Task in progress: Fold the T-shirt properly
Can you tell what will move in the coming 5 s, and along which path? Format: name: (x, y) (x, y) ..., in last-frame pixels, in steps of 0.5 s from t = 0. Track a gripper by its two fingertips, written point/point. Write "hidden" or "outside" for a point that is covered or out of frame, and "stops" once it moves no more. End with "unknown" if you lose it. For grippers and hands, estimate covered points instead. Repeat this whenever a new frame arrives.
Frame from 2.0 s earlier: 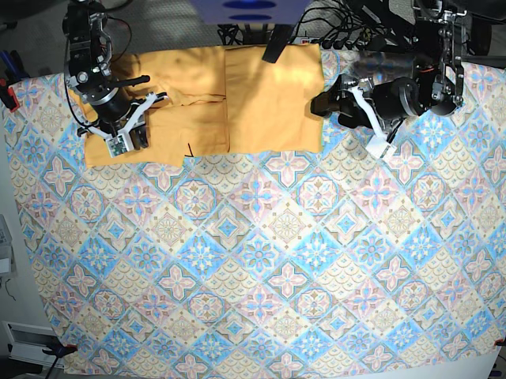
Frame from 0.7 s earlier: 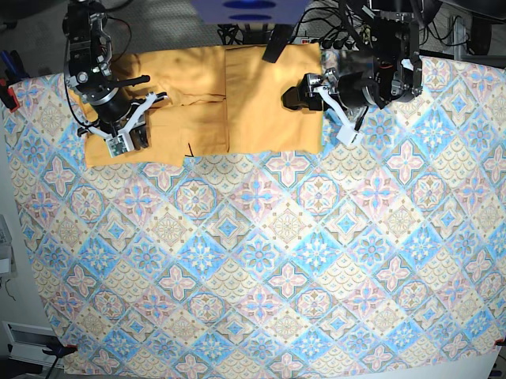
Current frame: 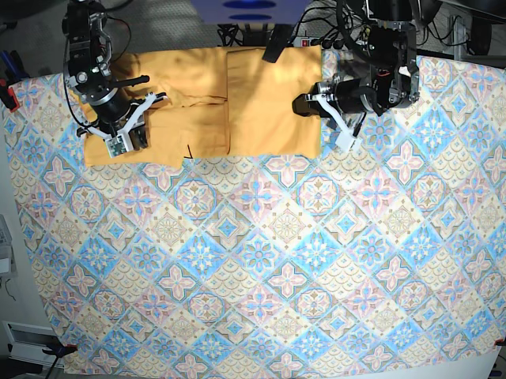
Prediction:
yellow T-shirt: (202, 105) (224, 116) (242, 123) (244, 123) (244, 123) (244, 123) (244, 123) (244, 124) (236, 138) (237, 149) (248, 154)
robot's left gripper: (299, 100)/(296, 100) (323, 122)/(320, 122) (343, 126)/(341, 126) (343, 126)/(340, 126) (343, 126)/(340, 126) (343, 126)/(340, 126) (343, 125)/(340, 125) (339, 126)/(337, 126) (322, 129)/(320, 129) (306, 146)/(303, 146) (302, 144)/(300, 144)
robot's right gripper: (143, 138)/(138, 139) (127, 142)/(122, 143) (115, 142)/(102, 142) (117, 137)/(96, 134) (140, 132)/(119, 131) (145, 122)/(126, 119) (157, 126)/(145, 124) (153, 122)/(151, 122) (155, 153)/(154, 153) (153, 188)/(151, 188) (207, 175)/(205, 175)

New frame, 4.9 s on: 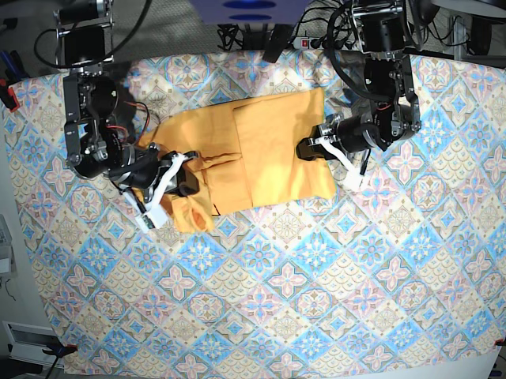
yellow T-shirt: (243, 154) (260, 153) (269, 154) stops
robot's left gripper: (302, 145)/(299, 145) (302, 144)/(300, 144) (302, 144)/(300, 144) (303, 145)/(300, 145) (312, 146)/(305, 146) (314, 147)/(300, 147) (313, 147)/(299, 147) (312, 143)/(298, 144) (315, 140)/(301, 140) stops
robot's right gripper: (193, 178)/(191, 179) (255, 168)/(253, 169) (279, 167)/(278, 168) (287, 161)/(277, 166) (240, 195)/(230, 198) (212, 138)/(202, 142) (237, 114)/(219, 124) (238, 104)/(221, 115) (241, 107)/(224, 118) (239, 108)/(234, 112) (233, 102)/(231, 105)

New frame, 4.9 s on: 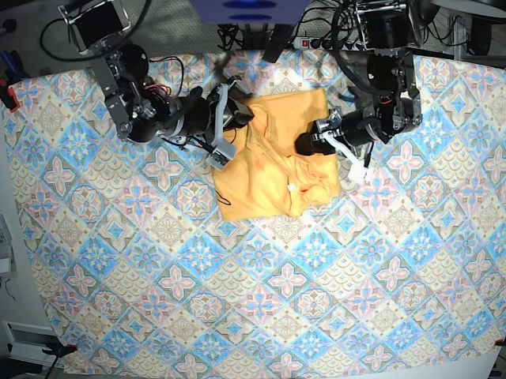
robot's left gripper: (311, 139)/(298, 140) (306, 137)/(292, 136) (338, 127)/(308, 121) (293, 114)/(267, 102) (292, 114)/(266, 100) (297, 134)/(272, 123) (313, 131)/(287, 119) (280, 134)/(254, 124) (262, 130)/(243, 123) (257, 128)/(252, 126) (264, 110)/(262, 109)
robot's right gripper: (241, 107)/(239, 110) (236, 105)/(232, 109) (207, 120)/(197, 127) (206, 118)/(195, 125) (204, 121)/(193, 129) (203, 123)/(193, 130) (201, 120)/(190, 127) (202, 120)/(191, 126) (202, 120)/(191, 127) (202, 120)/(191, 127) (200, 126)/(190, 133)

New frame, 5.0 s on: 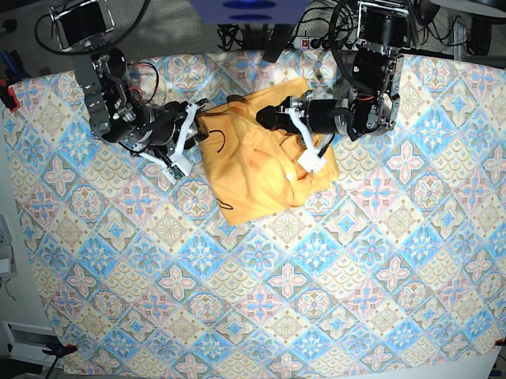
robot's left gripper: (264, 110)/(262, 109) (273, 97)/(270, 95) (273, 96)/(256, 87) (267, 114)/(250, 107) (257, 114)/(245, 109) (257, 103)/(255, 102) (283, 73)/(281, 72) (313, 76)/(306, 73) (313, 67)/(301, 60) (299, 60)/(287, 53) (296, 69)/(284, 63)
robot's right gripper: (200, 126)/(190, 133) (201, 126)/(191, 133) (202, 126)/(191, 132) (202, 126)/(191, 132) (201, 127)/(191, 134) (195, 131)/(184, 137) (197, 130)/(186, 136) (196, 128)/(186, 134) (220, 162)/(210, 171) (264, 178)/(256, 190) (245, 193)/(243, 196)

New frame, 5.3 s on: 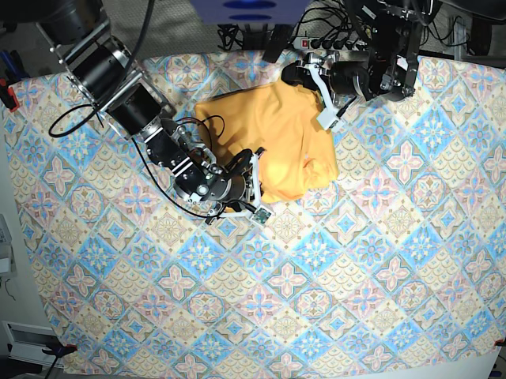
yellow T-shirt: (268, 144) (263, 142) (256, 142) (256, 143) (254, 143) (248, 144) (246, 153) (248, 153) (247, 153) (246, 154) (242, 159)
robot's left gripper: (300, 74)/(288, 67) (302, 100)/(290, 95) (311, 146)/(297, 139) (317, 102)/(303, 94) (316, 106)/(303, 100) (293, 142)/(280, 136) (284, 167)/(270, 161) (333, 152)/(318, 145) (344, 135)/(329, 130) (342, 138)/(327, 133) (355, 140)/(339, 136)
robot's right gripper: (248, 188)/(248, 189) (216, 181)/(216, 181) (193, 151)/(192, 151) (187, 187)/(186, 187) (191, 174)/(191, 174) (186, 142)/(185, 143) (184, 137)/(184, 137) (207, 128)/(207, 128) (274, 114)/(274, 114) (281, 118)/(280, 119) (281, 118)/(281, 118)

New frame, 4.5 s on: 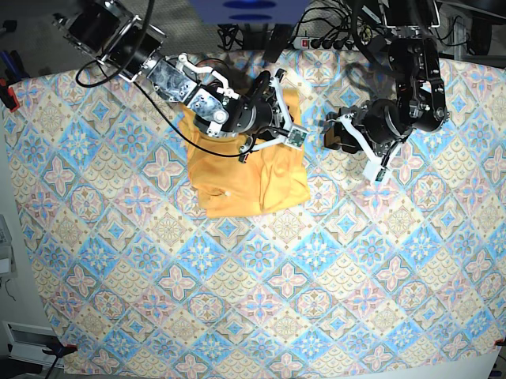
yellow T-shirt: (247, 153) (242, 159) (226, 170) (188, 193) (150, 208) (143, 210) (143, 210) (143, 210) (143, 210) (144, 210) (157, 203)
robot's left gripper: (342, 138)/(327, 133) (355, 141)/(339, 136) (355, 141)/(339, 137) (355, 137)/(339, 133) (356, 134)/(341, 129) (357, 128)/(342, 123) (357, 128)/(342, 124) (357, 130)/(342, 125) stops
robot's right gripper: (280, 118)/(280, 118) (282, 117)/(282, 117) (235, 147)/(235, 147) (202, 172)/(202, 172) (160, 188)/(160, 188) (178, 183)/(174, 187) (160, 191)/(149, 197) (173, 183)/(161, 188) (165, 188)/(153, 193) (163, 193)/(160, 194) (177, 187)/(175, 188)

